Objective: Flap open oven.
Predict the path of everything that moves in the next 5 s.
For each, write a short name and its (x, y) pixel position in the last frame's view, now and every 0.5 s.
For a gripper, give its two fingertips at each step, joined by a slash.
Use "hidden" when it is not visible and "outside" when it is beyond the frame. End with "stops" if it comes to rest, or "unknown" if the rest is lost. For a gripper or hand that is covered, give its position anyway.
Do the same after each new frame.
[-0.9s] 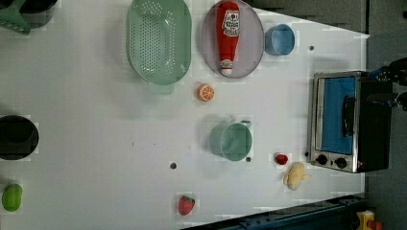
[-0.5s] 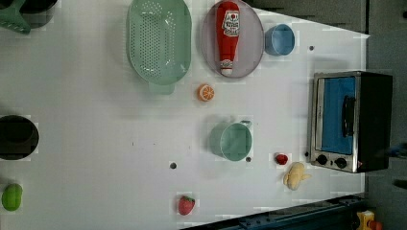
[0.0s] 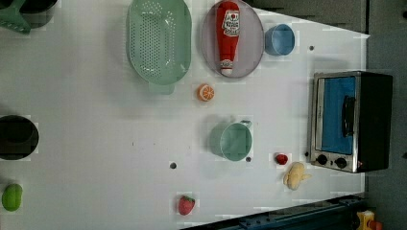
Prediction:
blue oven door with black handle: (338, 116) (338, 116) (338, 116) (338, 116) (338, 116) (338, 116) (337, 116) (333, 115) (318, 114) (303, 114) (301, 114)
robot gripper: outside (380, 144)/(383, 149) (371, 134)/(374, 139) (362, 125)/(365, 130) (354, 116)/(356, 120) (349, 117)/(351, 121) (346, 117)/(348, 121) (332, 118)/(334, 122) (311, 114)/(313, 118) (289, 110)/(292, 115) (297, 101)/(301, 106)

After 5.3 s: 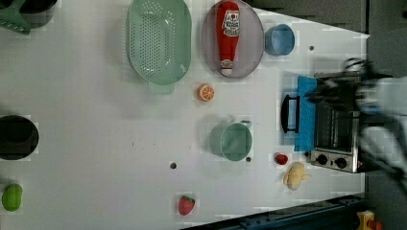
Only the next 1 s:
robot gripper: (304, 95)/(308, 100) (352, 104)/(355, 111) (396, 112)/(399, 120)

